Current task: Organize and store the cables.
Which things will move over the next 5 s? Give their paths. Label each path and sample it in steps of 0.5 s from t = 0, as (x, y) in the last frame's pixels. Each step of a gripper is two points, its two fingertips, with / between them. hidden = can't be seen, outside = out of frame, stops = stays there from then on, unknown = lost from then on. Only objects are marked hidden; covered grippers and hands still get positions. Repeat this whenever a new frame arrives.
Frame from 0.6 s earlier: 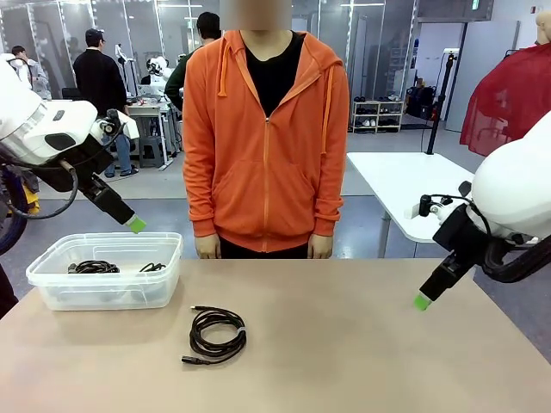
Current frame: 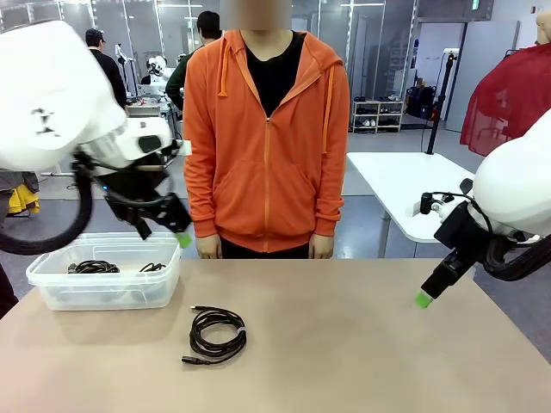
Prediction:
robot's left gripper: (189, 244)/(154, 236) (248, 274)/(207, 276) (265, 312)/(224, 317) (265, 317)/(224, 321) (263, 320)/(222, 325) (265, 332)/(224, 337) (269, 330)/(229, 336) (269, 331)/(231, 336) (262, 335)/(233, 337) (251, 337)/(243, 338) (251, 337)/(245, 337)

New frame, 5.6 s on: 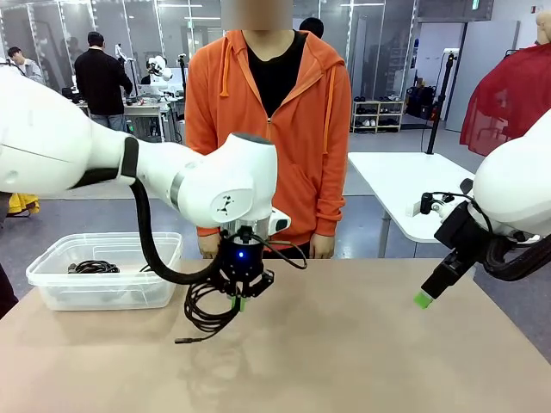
coiled black cable: (211, 310) (208, 301) (208, 301) (178, 272) (126, 239) (106, 234) (113, 245) (123, 257) (132, 264) (137, 266) (137, 266)
robot's left gripper: (241, 306)/(236, 306) (243, 299)/(237, 298) (241, 299)/(235, 298) (217, 270)/(212, 268) (152, 236)/(148, 235) (132, 235)/(128, 234) (140, 241)/(136, 240) (149, 257)/(142, 255) (164, 262)/(137, 259) (166, 236)/(131, 236) (167, 237)/(131, 237)

